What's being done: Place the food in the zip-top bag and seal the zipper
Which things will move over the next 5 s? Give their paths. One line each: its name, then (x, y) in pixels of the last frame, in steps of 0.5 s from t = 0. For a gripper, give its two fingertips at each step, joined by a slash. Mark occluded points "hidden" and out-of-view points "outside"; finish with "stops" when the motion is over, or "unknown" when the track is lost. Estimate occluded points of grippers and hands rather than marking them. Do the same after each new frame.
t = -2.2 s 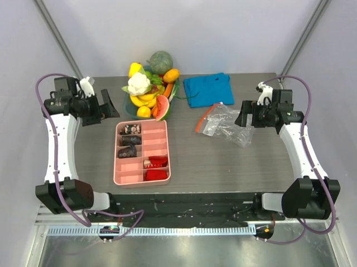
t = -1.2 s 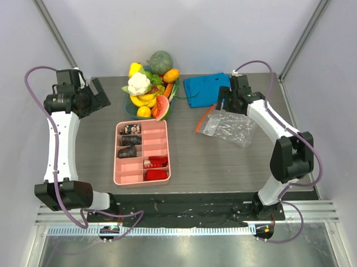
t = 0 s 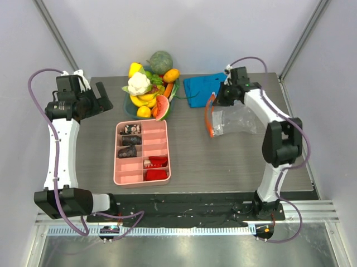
clear zip-top bag with orange zipper: (229, 117) (215, 110) (207, 121) (203, 127) (199, 126) (200, 122) (209, 120) (219, 122) (232, 122) stops
robot's left gripper: (92, 113)/(112, 105) (147, 107)/(162, 110) (185, 122)/(196, 128) (193, 123)/(194, 123) (198, 121)/(198, 121) (190, 114)/(190, 114) (181, 115)/(188, 115) (159, 93)/(175, 94) (130, 77)/(149, 78) (126, 79)/(143, 79) (131, 81)/(144, 77)
robot's right gripper: (214, 105)/(214, 105) (214, 101)/(214, 101) (205, 111)/(205, 111) (207, 117)/(217, 119) (198, 118)/(207, 122) (215, 123)/(215, 123) (231, 123)/(231, 123) (239, 115)/(239, 115) (239, 121)/(239, 121) (234, 119)/(234, 119) (231, 119)/(231, 119)

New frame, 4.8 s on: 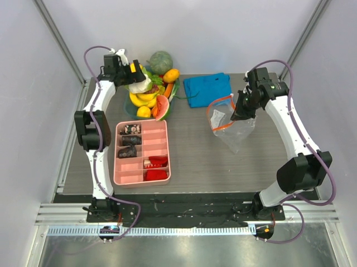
clear zip-top bag with orange zipper: (231, 122) (230, 121) (221, 120) (208, 119) (211, 120) (203, 124) (198, 122) (211, 131) (202, 129) (199, 127) (194, 128)
white cauliflower: (139, 84) (138, 84) (157, 88) (184, 94) (187, 121) (186, 119) (184, 119) (199, 133) (194, 133) (194, 133) (196, 138)
robot's left gripper: (130, 81)/(145, 78) (135, 81)/(140, 80) (134, 72)/(139, 71) (180, 87)/(184, 89) (187, 114)/(192, 118) (185, 112)/(191, 115) (177, 109)/(193, 113) (150, 103)/(165, 103) (162, 125)/(171, 124) (174, 133)/(177, 132) (180, 121)/(180, 121)
robot's right gripper: (232, 119)/(233, 119) (229, 117)/(229, 118) (225, 115)/(225, 115) (211, 115)/(212, 115) (209, 116)/(209, 116) (200, 121)/(200, 121) (196, 118)/(196, 118) (196, 116)/(196, 116) (195, 115)/(195, 115) (194, 115)/(195, 115) (206, 119)/(206, 119)

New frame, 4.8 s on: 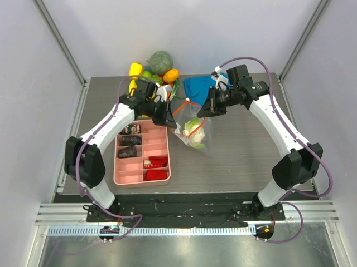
clear zip-top bag with orange zipper: (193, 126) (195, 129) stops
white cauliflower: (195, 133) (198, 143) (201, 147) stops
watermelon slice: hidden (162, 108) (162, 108) (161, 109) (162, 109) (167, 100) (186, 97) (203, 108) (202, 110) (191, 131) (191, 131)
robot's left gripper: (177, 127)/(177, 127) (171, 123)/(173, 123) (143, 98)/(161, 100) (151, 106)/(167, 106) (161, 107)/(174, 107) (162, 106)/(172, 106) (184, 92)/(194, 93) (199, 110)/(209, 113) (196, 112)/(209, 117) (193, 109)/(207, 118) (155, 93)/(173, 94)
robot's right gripper: (199, 116)/(199, 116) (208, 120)/(208, 120) stops

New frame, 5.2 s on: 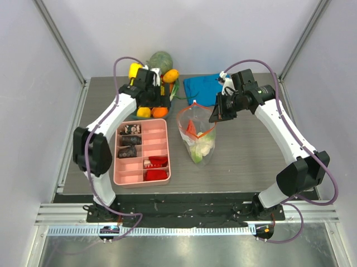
round orange: (160, 112) (161, 112) (161, 112) (159, 111) (166, 95) (192, 118) (199, 127) stops
yellow lemon: (144, 112) (144, 112) (144, 112) (143, 112) (145, 113) (145, 113) (145, 113) (145, 113) (146, 110) (148, 97) (188, 97)
robot's left gripper: (154, 105)/(170, 105) (154, 111)/(170, 108) (153, 114)/(168, 111) (155, 110)/(166, 107) (158, 89)/(170, 87) (190, 101)/(204, 102) (166, 90)/(184, 91) (137, 107)/(155, 105) (138, 115)/(153, 115) (140, 101)/(154, 100) (184, 90)/(197, 94)

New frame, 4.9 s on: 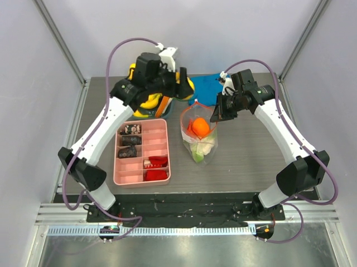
yellow lemon: (186, 91) (197, 122) (203, 139) stops
yellow bell pepper: (135, 72) (135, 72) (135, 72) (135, 72) hidden hidden hidden (163, 56) (185, 88) (196, 119) (193, 125)
robot's left gripper: (178, 87)/(191, 90) (191, 109)/(207, 116) (177, 91)/(195, 96) (149, 86)/(166, 86) (129, 69)/(146, 69) (128, 77)/(145, 80) (132, 72)/(140, 74) (134, 67)/(143, 69) (188, 99)/(196, 103) (187, 114)/(203, 117) (162, 74)/(181, 76)

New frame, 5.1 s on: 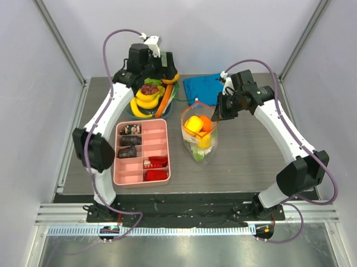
white cauliflower: (202, 146) (202, 146) (202, 146) (202, 146) (202, 146) (202, 146) (202, 146) (203, 146) (204, 147) (203, 148) (197, 152)
round orange: (203, 123) (203, 123) (203, 123) (202, 123) (202, 123) (202, 123) (202, 123) (204, 123) (203, 123) (203, 124) (199, 131)
orange-yellow mango: (171, 77) (171, 77) (171, 76) (169, 76) (168, 68) (184, 84) (199, 115) (200, 128) (204, 132) (205, 133) (209, 137)
robot's left gripper: (159, 70)/(177, 72) (159, 76)/(175, 77) (160, 75)/(176, 75) (162, 78)/(177, 78) (159, 70)/(173, 70) (178, 76)/(191, 83) (196, 113)/(208, 122) (183, 93)/(196, 107) (179, 113)/(190, 121) (188, 122)/(188, 122) (194, 127)/(195, 127)

